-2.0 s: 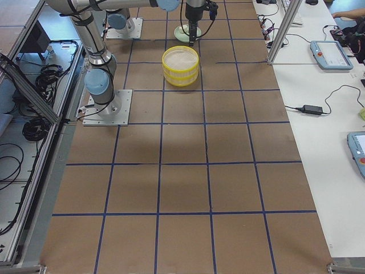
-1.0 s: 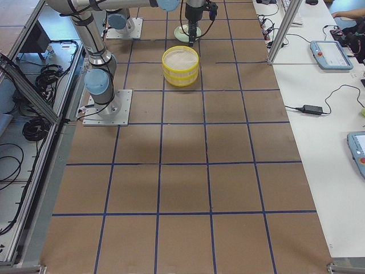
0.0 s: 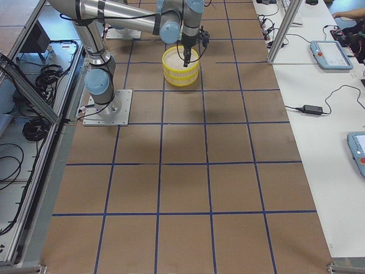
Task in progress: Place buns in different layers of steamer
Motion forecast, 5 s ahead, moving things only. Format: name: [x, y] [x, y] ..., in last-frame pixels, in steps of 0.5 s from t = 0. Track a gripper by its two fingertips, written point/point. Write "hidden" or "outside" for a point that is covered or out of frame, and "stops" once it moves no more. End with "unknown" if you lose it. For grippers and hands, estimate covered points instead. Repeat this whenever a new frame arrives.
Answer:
yellow top steamer layer: [180, 62] [180, 62] [180, 62] [180, 62] [181, 61] [183, 61] [186, 71] [188, 80] [188, 84] stops
robot's left gripper: [194, 9]/[195, 16] [189, 15]/[189, 22] [188, 20]/[189, 27] [184, 25]/[186, 30] [186, 27]/[186, 28] [189, 16]/[189, 17] [192, 14]/[192, 15] [192, 32]/[192, 32] [192, 50]/[192, 51] [188, 54]/[190, 55] [193, 41]/[197, 47]
robot's right gripper: [185, 56]/[185, 67] [184, 65]/[184, 76] [183, 68]/[183, 78] [182, 70]/[182, 78] [182, 73]/[182, 74] [184, 69]/[184, 70] [190, 76]/[190, 77] [188, 95]/[188, 96] [187, 99]/[187, 100] stops

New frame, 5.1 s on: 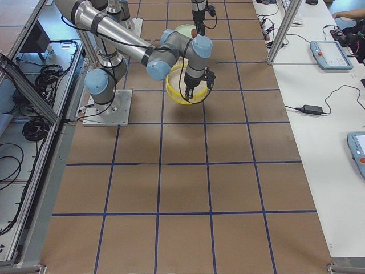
yellow top steamer layer: [187, 84] [190, 68] [188, 64] [185, 61] [184, 60] stops
robot's left gripper: [197, 35]/[201, 41] [202, 5]/[205, 10] outside outside outside outside outside outside outside [192, 2]/[193, 9] [194, 18]/[195, 25]
robot's right gripper: [187, 99]/[187, 100] [190, 85]/[190, 86] [189, 70]/[189, 71] [186, 71]/[186, 72] [185, 71]/[185, 72] [185, 72]/[185, 73] [185, 72]/[185, 73] [184, 72]/[184, 74] [188, 63]/[189, 72] [194, 41]/[195, 52] [196, 34]/[197, 44]

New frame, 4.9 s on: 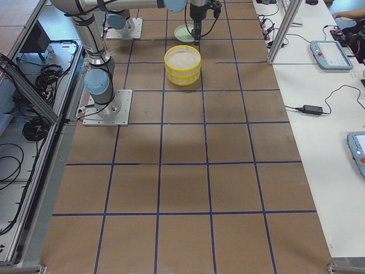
brown bun: [193, 33] [193, 33] [193, 33] [193, 33] hidden hidden hidden [189, 50] [186, 55] [180, 62] [178, 66]
robot's left gripper: [192, 12]/[193, 19] [195, 25]/[196, 33] [195, 25]/[196, 33] [194, 27]/[196, 34] [194, 30]/[195, 34] [199, 26]/[199, 27] [199, 28]/[200, 29] [192, 41]/[193, 42] [189, 52]/[192, 54] [193, 42]/[198, 46] [203, 12]/[204, 16]

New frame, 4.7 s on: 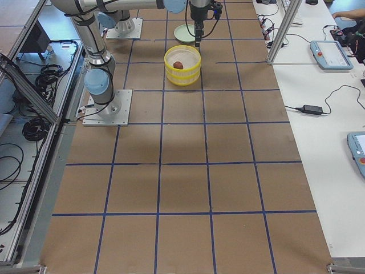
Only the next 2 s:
robot's left gripper: [200, 30]/[202, 35] outside/[202, 2] outside outside outside

